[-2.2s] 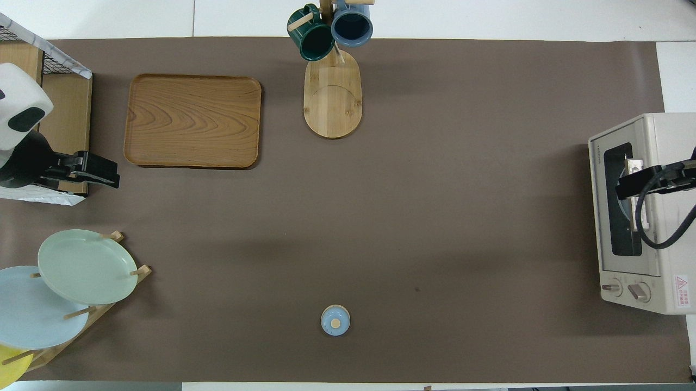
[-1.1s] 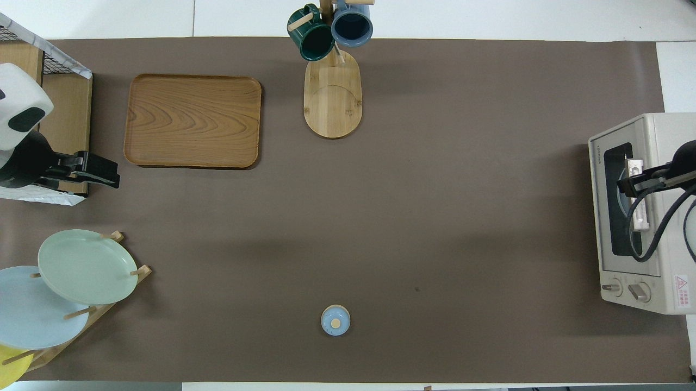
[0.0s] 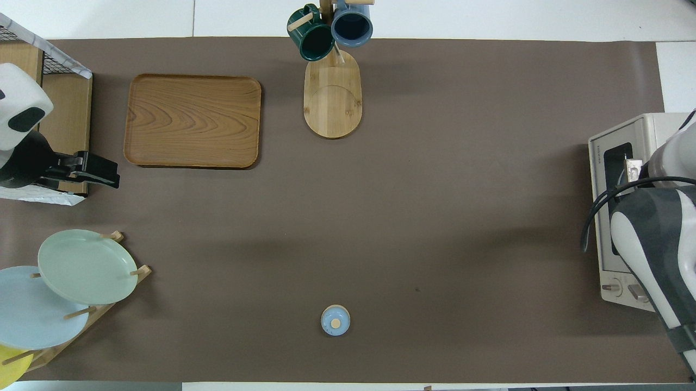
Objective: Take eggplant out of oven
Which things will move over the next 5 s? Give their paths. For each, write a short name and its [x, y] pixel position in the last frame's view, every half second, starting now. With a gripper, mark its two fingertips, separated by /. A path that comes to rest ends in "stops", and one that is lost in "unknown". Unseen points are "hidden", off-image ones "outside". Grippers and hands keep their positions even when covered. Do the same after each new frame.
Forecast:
toaster oven door: [624, 199] [604, 200] [573, 203] [563, 204] stops
light blue plate: hidden hidden [629, 195] [629, 195] hidden [606, 188] hidden hidden [391, 197] [360, 204] [359, 204]
dark purple eggplant: hidden hidden hidden hidden hidden hidden hidden hidden [409, 205] [374, 210] [365, 209]
robot's left gripper: [112, 180]/[55, 181] [112, 180]/[55, 181] [112, 180]/[55, 181] [112, 180]/[55, 181] [112, 180]/[55, 181] [112, 180]/[55, 181] [112, 180]/[55, 181] [112, 180]/[55, 181] [112, 179]/[55, 180] [95, 173]/[38, 177] [117, 168]/[60, 172]
robot's right gripper: [637, 194]/[636, 194] [579, 185]/[579, 185] [529, 184]/[528, 184] [515, 185]/[514, 185] [555, 176]/[536, 178] [573, 194]/[548, 197] [554, 200]/[553, 201] [460, 192]/[459, 193] [329, 200]/[329, 200] [336, 198]/[318, 197] [442, 167]/[438, 168]

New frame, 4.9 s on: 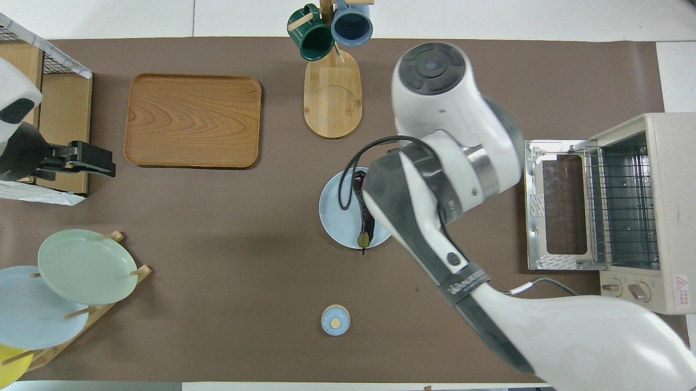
toaster oven door: [563, 204] [563, 204] [563, 204] [568, 204] [603, 200] [624, 199] stops
dark purple eggplant: [365, 209] [365, 209] [365, 209] [365, 209] [365, 209] [365, 209] [350, 192] [262, 139] [212, 118] [196, 117] [195, 117]
robot's left gripper: [107, 169]/[50, 173] [256, 169]/[207, 174] [353, 187]/[311, 190] [376, 194]/[337, 197] [386, 207]/[348, 208] [384, 210]/[350, 212] [361, 192]/[348, 194] [278, 131]/[264, 134] [198, 115]/[185, 116] [202, 114]/[190, 115] [200, 107]/[167, 110]
robot's right gripper: [426, 169]/[417, 170] [496, 188]/[495, 188] [512, 202]/[511, 202] [521, 203]/[521, 203] [572, 194]/[571, 194] [626, 197]/[625, 197] [655, 193]/[629, 197] [676, 189]/[621, 196] [660, 186]/[606, 194] [661, 186]/[607, 194] [668, 186]/[612, 194]

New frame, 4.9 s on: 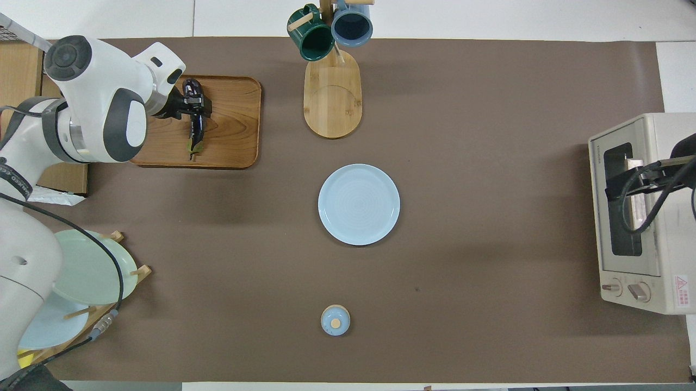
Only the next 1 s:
robot's left gripper: [205, 111]/[179, 113] [154, 111]/[107, 115] [103, 172]/[43, 177]

